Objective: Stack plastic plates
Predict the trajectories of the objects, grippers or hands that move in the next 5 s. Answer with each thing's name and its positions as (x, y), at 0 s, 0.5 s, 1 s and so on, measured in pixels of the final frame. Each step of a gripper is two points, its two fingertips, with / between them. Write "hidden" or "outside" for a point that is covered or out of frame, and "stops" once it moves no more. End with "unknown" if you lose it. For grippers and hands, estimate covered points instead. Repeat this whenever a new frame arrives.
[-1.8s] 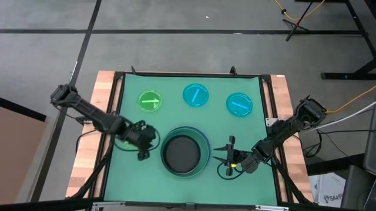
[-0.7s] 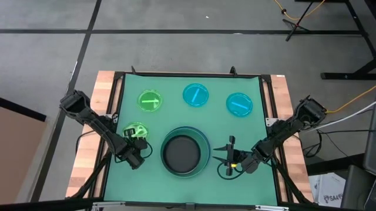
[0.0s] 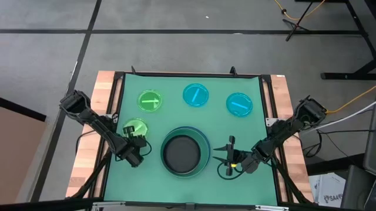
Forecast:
translucent green plate: (135, 129) (147, 135) (170, 145) (180, 151) stops
robot's left gripper: (138, 143)/(138, 143) (146, 147)/(146, 147) (164, 158)/(164, 158) (174, 163)/(174, 163) (176, 162)/(176, 164) (172, 166)/(171, 171) (169, 154)/(169, 159) (159, 128)/(160, 132) (154, 119)/(155, 122) (152, 113)/(152, 116) (151, 108)/(151, 112)

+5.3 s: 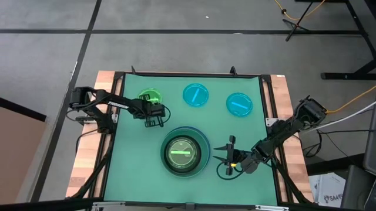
translucent green plate: (150, 99) (156, 101) (163, 103) (173, 118) (182, 142) (182, 150) stops
robot's left gripper: (150, 108)/(150, 111) (151, 110)/(151, 110) (158, 112)/(158, 112) (170, 129)/(170, 129) (174, 155)/(174, 155) (173, 163)/(173, 163) (173, 158)/(172, 161) (163, 163)/(163, 168) (163, 159)/(163, 163) (166, 153)/(166, 157) (167, 149)/(167, 153)
robot's right gripper: (213, 155)/(214, 149) (213, 155)/(214, 149) (213, 155)/(214, 149) (213, 155)/(214, 148) (213, 155)/(214, 148) (213, 155)/(214, 148) (213, 155)/(214, 148) (213, 155)/(214, 148) (214, 142)/(216, 136) (219, 120)/(221, 116) (227, 113)/(232, 108)

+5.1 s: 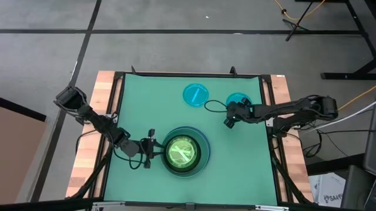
translucent blue plate: (239, 104) (240, 104) (240, 102) (235, 106) (216, 121) (197, 136) (188, 144) (182, 151) stops
robot's left gripper: (167, 149)/(167, 153) (167, 149)/(167, 153) (167, 149)/(167, 153) (167, 149)/(167, 153) (167, 149)/(167, 153) (166, 153)/(165, 157) (165, 156)/(164, 160) stops
robot's right gripper: (227, 113)/(232, 108) (228, 111)/(232, 108) (232, 109)/(233, 108) (228, 112)/(229, 112) (212, 124)/(212, 124) (201, 146)/(201, 146) (188, 165)/(188, 165) (186, 163)/(186, 163) (188, 169)/(186, 163) (199, 146)/(199, 138) (209, 115)/(211, 109)

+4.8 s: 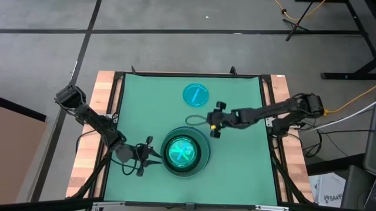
translucent blue plate: (196, 95) (196, 95) (196, 95) (194, 94) (198, 93) (188, 109) (185, 134) (183, 147) (182, 149) (182, 152) (183, 154)
robot's left gripper: (163, 159)/(162, 163) (166, 154)/(165, 158) (166, 150)/(166, 155) (166, 151)/(166, 155) (166, 151)/(166, 155) (166, 153)/(165, 157) (163, 154)/(162, 159) (161, 142)/(161, 147) (161, 141)/(161, 146) (161, 141)/(161, 146) (164, 136)/(164, 140)
robot's right gripper: (207, 122)/(208, 116) (207, 109)/(209, 103) (202, 106)/(202, 100) (201, 103)/(201, 101) (200, 103)/(200, 103) (194, 120)/(194, 120) (194, 145)/(194, 145) (190, 156)/(190, 156) (191, 159)/(191, 159) (194, 159)/(192, 153) (206, 153)/(204, 146)

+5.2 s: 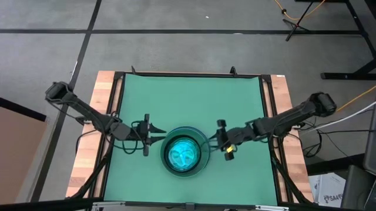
robot's left gripper: (166, 133)/(166, 137) (167, 130)/(167, 131) (173, 152)/(173, 153) (182, 158)/(182, 159) (185, 154)/(184, 154) (184, 152)/(184, 153) (168, 132)/(168, 133) (156, 120)/(156, 120) (152, 117)/(152, 117) (151, 115)/(151, 115) (149, 119)/(149, 119)
robot's right gripper: (210, 147)/(209, 140) (216, 131)/(216, 125) (208, 137)/(208, 131) (208, 138)/(208, 132) (208, 138)/(208, 132) (207, 138)/(207, 132) (211, 128)/(211, 123) (218, 117)/(218, 117) (231, 115)/(231, 115) (238, 112)/(238, 112) (234, 116)/(234, 116)

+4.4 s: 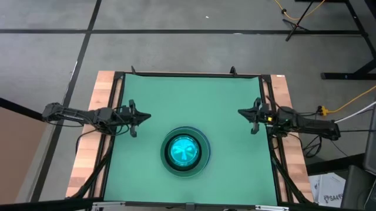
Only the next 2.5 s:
robot's right gripper: (238, 111)/(238, 111) (235, 114)/(235, 114) (233, 120)/(233, 120) stops

